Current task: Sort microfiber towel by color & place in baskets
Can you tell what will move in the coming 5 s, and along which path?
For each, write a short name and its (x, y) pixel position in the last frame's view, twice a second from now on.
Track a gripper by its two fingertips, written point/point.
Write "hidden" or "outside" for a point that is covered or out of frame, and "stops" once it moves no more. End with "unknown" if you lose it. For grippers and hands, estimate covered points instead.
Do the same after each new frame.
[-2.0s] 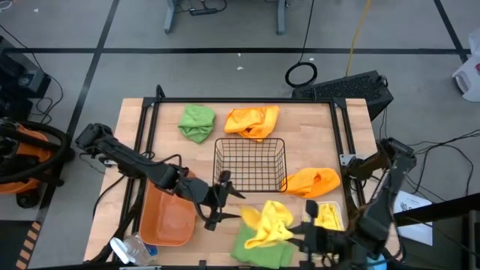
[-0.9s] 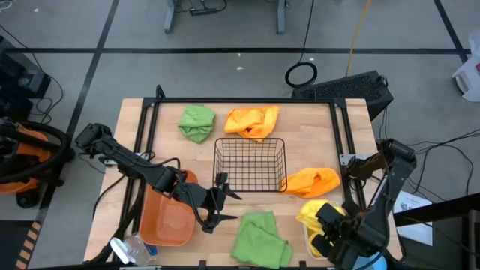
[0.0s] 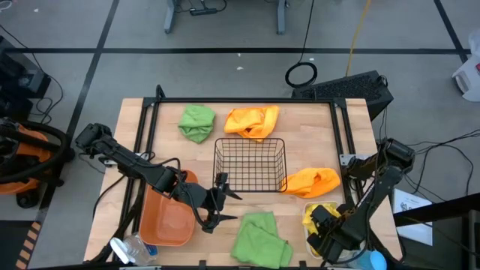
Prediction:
robot's right gripper: (325, 229)/(326, 228) (322, 229)/(323, 228) (325, 229)/(331, 222) (329, 226)/(335, 218) (331, 231)/(342, 220) (333, 230)/(344, 213) (330, 232)/(334, 221) (325, 224)/(325, 223) (322, 228)/(322, 228) (312, 227)/(313, 227) (318, 223)/(318, 223)

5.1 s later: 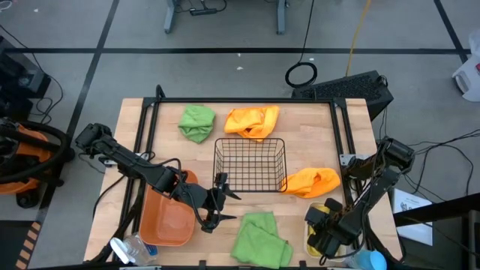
robot's left gripper: (241, 200)/(236, 218) (241, 200)/(236, 218) (241, 200)/(236, 217) (241, 200)/(236, 217) (241, 200)/(236, 217) (240, 199)/(235, 217) (240, 199)/(235, 216) (239, 199)/(235, 216) (239, 199)/(234, 216) (240, 195)/(236, 213) (244, 183)/(241, 200)
robot's right gripper: (317, 224)/(317, 224) (317, 232)/(321, 225) (336, 217)/(339, 212) (326, 220)/(326, 220) (330, 220)/(330, 220) (329, 228)/(330, 227) (328, 220)/(332, 212) (330, 225)/(336, 212) (323, 222)/(324, 221) (327, 221)/(328, 220) (314, 205)/(316, 201)

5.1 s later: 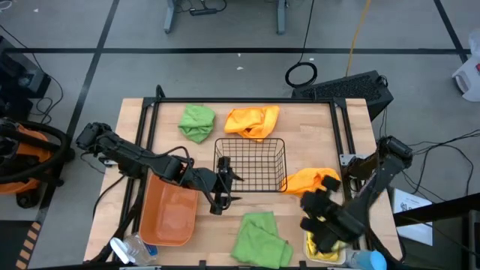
robot's left gripper: (244, 181)/(242, 197) (245, 164)/(246, 180) (237, 150)/(241, 164) (232, 136)/(236, 150) (230, 127)/(235, 140) (229, 138)/(236, 150) (229, 149)/(235, 163) (205, 125)/(212, 138) (202, 120)/(207, 132) (202, 121)/(207, 133) (201, 117)/(206, 131)
robot's right gripper: (307, 196)/(309, 193) (288, 157)/(290, 154) (279, 142)/(283, 140) (279, 132)/(283, 130) (287, 114)/(290, 112) (290, 110)/(291, 109) (248, 130)/(248, 130) (250, 153)/(250, 152) (278, 135)/(278, 134) (265, 156)/(265, 156) (259, 159)/(259, 159)

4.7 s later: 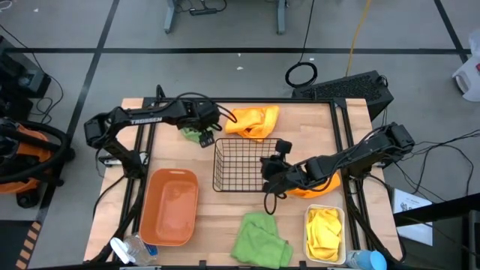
green towel: (197, 122) (197, 124) (197, 124) (197, 125) (201, 124) (209, 121) (217, 118) (232, 138) (248, 163) (251, 170) (248, 170)
robot's left gripper: (205, 121)/(209, 133) (201, 116)/(206, 130) (200, 122)/(205, 134) (203, 130)/(204, 133) (202, 124)/(202, 125) (195, 111)/(195, 112) (206, 110)/(206, 111) (222, 129)/(223, 130) (243, 156)/(244, 158) (250, 165)/(250, 167) (253, 165)/(253, 167)
robot's right gripper: (260, 159)/(261, 158) (259, 159)/(259, 159) (260, 159)/(260, 158) (260, 159)/(260, 158) (263, 160)/(263, 160) (261, 161)/(261, 161) (258, 165)/(258, 165) (258, 169)/(258, 168) (263, 174)/(263, 173) (272, 172)/(272, 172) (274, 171)/(274, 170)

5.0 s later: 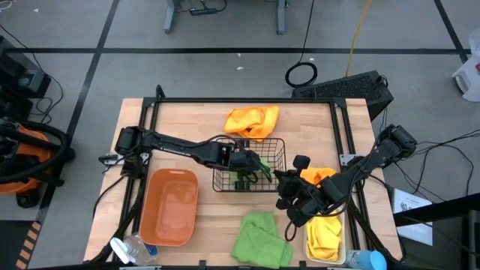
robot's left gripper: (253, 165)/(253, 167) (249, 160)/(249, 172) (239, 151)/(240, 165) (239, 160)/(239, 175) (234, 160)/(235, 176) (234, 163)/(234, 181) (232, 156)/(232, 174) (228, 160)/(228, 177) (214, 169)/(213, 188) (211, 163)/(216, 181) (216, 167)/(220, 185)
robot's right gripper: (274, 171)/(274, 170) (270, 168)/(270, 168) (254, 162)/(254, 162) (253, 165)/(253, 165) (250, 161)/(250, 161) (240, 170)/(240, 170) (239, 170)/(239, 170) (244, 166)/(244, 166) (246, 169)/(246, 169) (242, 167)/(242, 167) (240, 168)/(240, 168)

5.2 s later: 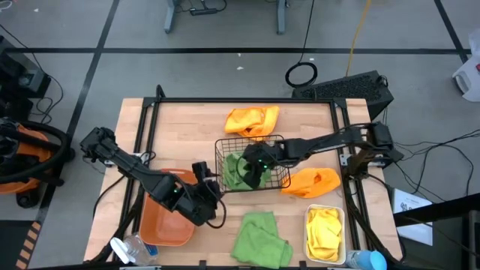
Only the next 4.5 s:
green towel: (261, 241) (261, 241) (261, 241) (261, 240) (258, 234) (254, 225) (250, 219) (247, 212) (247, 204) (252, 196)
robot's left gripper: (221, 175)/(224, 193) (237, 208)/(237, 227) (245, 228)/(242, 246) (245, 227)/(244, 242) (244, 231)/(243, 232) (243, 219)/(243, 220) (246, 216)/(246, 218) (250, 221)/(249, 222) (246, 210)/(246, 219) (219, 170)/(226, 187)
robot's right gripper: (243, 168)/(243, 168) (259, 179)/(259, 179) (265, 220)/(265, 220) (263, 233)/(263, 233) (263, 233)/(263, 233) (257, 236)/(258, 231) (251, 234)/(256, 212) (247, 221)/(250, 208) (251, 216)/(251, 215) (257, 195)/(257, 195)

